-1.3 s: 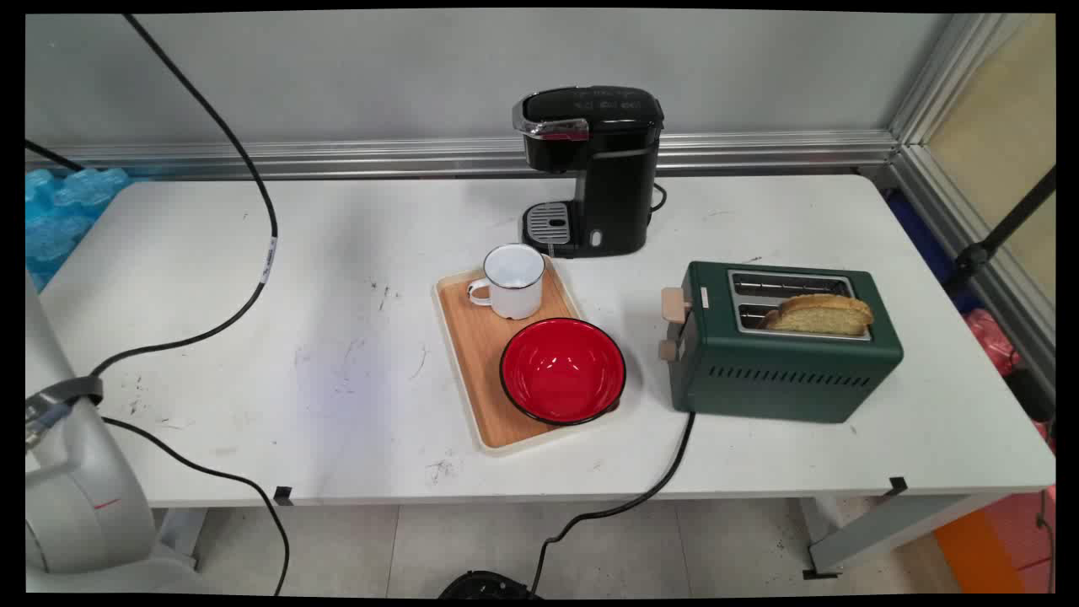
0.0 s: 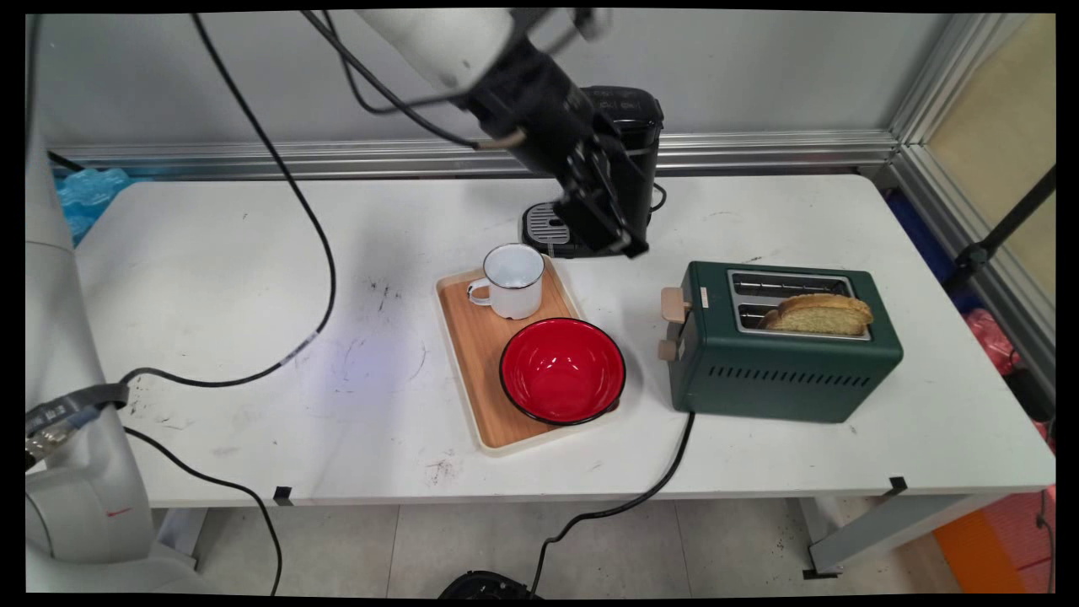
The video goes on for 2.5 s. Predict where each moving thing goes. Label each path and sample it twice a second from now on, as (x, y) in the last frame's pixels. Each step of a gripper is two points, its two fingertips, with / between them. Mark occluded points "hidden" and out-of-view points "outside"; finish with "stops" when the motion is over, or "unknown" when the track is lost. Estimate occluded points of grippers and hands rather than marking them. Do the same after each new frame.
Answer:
beige toaster lever: (673, 305) (673, 305) (673, 305) (672, 310) (670, 321) (669, 327)
robot gripper: (637, 255)/(644, 246) (656, 283)/(663, 275) (666, 297)/(672, 288) (674, 309)/(679, 300) (675, 321)/(680, 311) (674, 327)/(679, 317)

